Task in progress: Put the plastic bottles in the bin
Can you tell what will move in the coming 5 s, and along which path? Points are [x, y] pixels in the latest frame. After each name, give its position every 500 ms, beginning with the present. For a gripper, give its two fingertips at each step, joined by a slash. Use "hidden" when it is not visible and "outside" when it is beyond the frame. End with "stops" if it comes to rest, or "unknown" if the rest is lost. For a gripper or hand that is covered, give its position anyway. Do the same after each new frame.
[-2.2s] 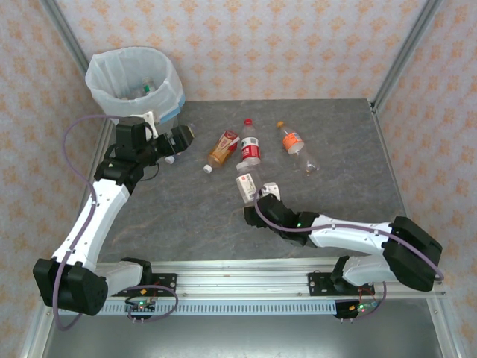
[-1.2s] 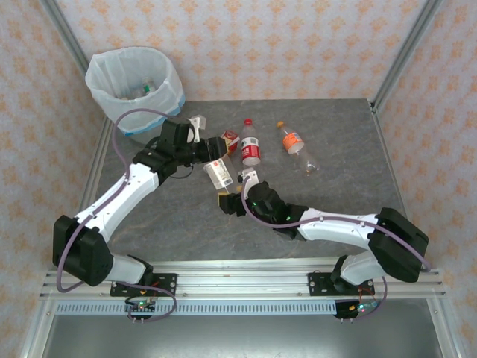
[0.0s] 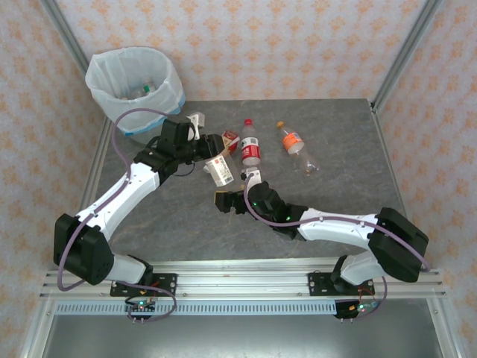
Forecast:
clear bottle with white label: [221, 170] [210, 153] [198, 136] [180, 108] [150, 66] hidden hidden hidden hidden hidden hidden
robot's left gripper: [215, 145]/[223, 143] [211, 145]/[220, 143] [191, 122]/[202, 120] [155, 81]/[167, 76] [117, 46]/[128, 37] [88, 25]/[97, 13] [95, 51]/[102, 41] [94, 58]/[109, 36] [101, 59]/[119, 35] [116, 60]/[142, 42] [150, 97]/[179, 86]
robot's right gripper: [218, 193]/[241, 187] [221, 192]/[244, 188] [227, 190]/[251, 187] [231, 187]/[255, 186] [237, 187]/[261, 188] [241, 185]/[265, 187] [241, 186]/[264, 186] [240, 187]/[264, 186] [241, 189]/[265, 188] [242, 187]/[266, 187] [250, 182]/[273, 186]

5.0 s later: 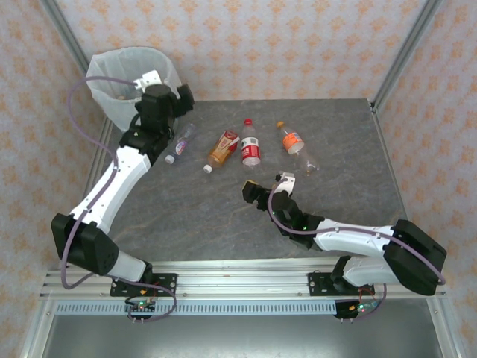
slim bluish clear bottle: [181, 142] [181, 142] [181, 142] [181, 142] hidden hidden [186, 140] [189, 139] [192, 140] [192, 133] [191, 120]
robot's left gripper: [151, 99]/[180, 88] [160, 138]/[189, 134] [164, 159]/[192, 159] [157, 166]/[183, 167] [164, 159]/[188, 160] [169, 159]/[193, 160] [173, 156]/[197, 158] [179, 151]/[195, 151] [185, 155]/[197, 156] [187, 147]/[201, 148] [185, 134]/[199, 134]
robot's right gripper: [250, 182]/[273, 186] [243, 183]/[267, 184] [237, 184]/[261, 183] [235, 181]/[259, 180] [235, 180]/[259, 179] [237, 177]/[261, 177] [237, 179]/[261, 178] [237, 179]/[261, 178] [237, 178]/[261, 177] [237, 178]/[261, 178] [232, 173]/[257, 170]

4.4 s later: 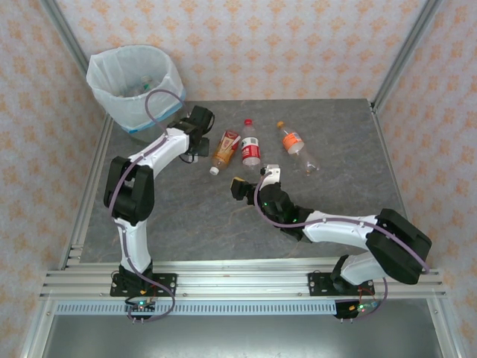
slim bluish clear bottle: [192, 135] [191, 123] [187, 104] [165, 58] [145, 45] [139, 44] hidden hidden hidden hidden hidden
robot's left gripper: [187, 148]/[200, 149] [185, 137]/[199, 138] [186, 123]/[201, 124] [162, 81]/[178, 80] [142, 64]/[158, 62] [136, 58]/[150, 54] [143, 67]/[158, 57] [148, 68]/[169, 54] [148, 73]/[170, 58] [156, 100]/[176, 85] [153, 128]/[175, 117]
robot's right gripper: [237, 178]/[261, 178] [233, 175]/[258, 173] [225, 168]/[250, 164] [225, 166]/[249, 161] [229, 165]/[254, 161] [232, 166]/[256, 163] [234, 166]/[258, 164] [242, 164]/[267, 163] [287, 155]/[312, 161] [297, 159]/[323, 161] [297, 159]/[318, 152]

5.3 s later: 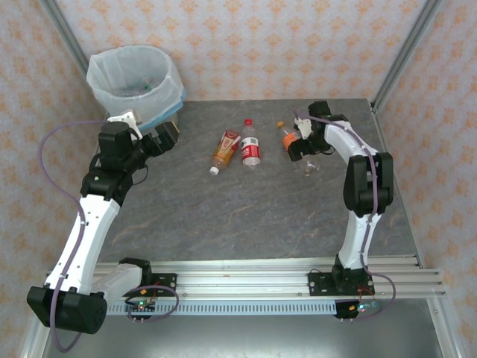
bottle with orange label and cap: [298, 148] [298, 150] [297, 151] [294, 149] [289, 144] [263, 145] [236, 151] [222, 155] [219, 156] [214, 156] [204, 154]
robot's left gripper: [148, 138]/[172, 127] [146, 142]/[170, 132] [151, 143]/[176, 132] [165, 136]/[187, 123] [197, 154]/[218, 145] [213, 153]/[231, 146] [221, 152]/[237, 146] [223, 153]/[234, 149] [221, 154]/[231, 150] [217, 151]/[229, 148] [200, 147]/[214, 143]
robot's right gripper: [294, 157]/[312, 150] [296, 166]/[313, 159] [299, 170]/[311, 164] [300, 175]/[313, 170] [292, 171]/[305, 169] [254, 178]/[265, 176] [225, 184]/[235, 180] [212, 188]/[221, 184] [210, 187]/[225, 182] [220, 181]/[240, 174] [251, 161]/[276, 164]

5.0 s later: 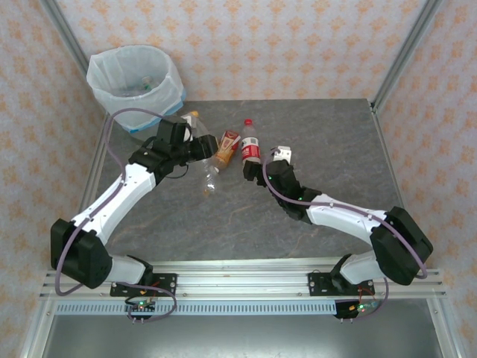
bottle with orange label and cap: [204, 154] [173, 117] [142, 79] [121, 52] [118, 48] [126, 59] [133, 65] stops
robot's left gripper: [200, 148]/[214, 144] [171, 114]/[189, 110] [135, 86]/[152, 78] [101, 39]/[119, 29] [103, 42]/[121, 35] [88, 55]/[113, 44] [86, 55]/[112, 37] [108, 61]/[132, 44] [155, 78]/[181, 69] [187, 108]/[215, 109] [203, 140]/[228, 147]
robot's right gripper: [251, 161]/[276, 164] [255, 160]/[280, 164] [257, 159]/[282, 163] [260, 159]/[285, 164] [264, 162]/[289, 167] [265, 163]/[290, 168] [265, 163]/[290, 168] stops

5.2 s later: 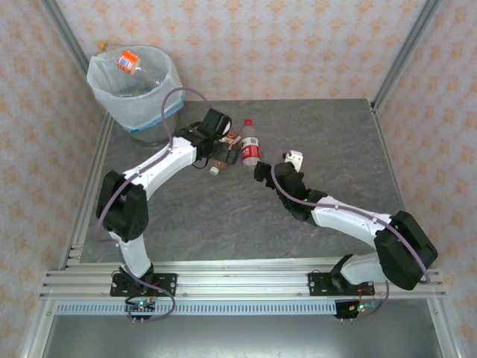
amber tea bottle with white cap: [225, 151] [226, 152] [226, 152] [223, 152] [219, 152] [215, 142] [211, 124] [207, 105] [195, 89] [171, 78] [147, 66]
robot's left gripper: [207, 144]/[232, 153] [214, 149]/[235, 157] [218, 148]/[235, 155] [215, 149]/[229, 153] [211, 148]/[225, 152] [209, 140]/[224, 144] [207, 125]/[222, 128] [202, 108]/[219, 110] [182, 76]/[200, 76] [155, 55]/[175, 51] [118, 53]/[134, 43]
robot's right gripper: [263, 164]/[287, 170] [263, 163]/[288, 169] [264, 162]/[289, 169] [264, 162]/[289, 169] [264, 162]/[289, 169] [264, 163]/[288, 170] [264, 163]/[288, 170] [263, 164]/[288, 170] [258, 160]/[282, 166] [256, 159]/[279, 163] [261, 160]/[285, 164]

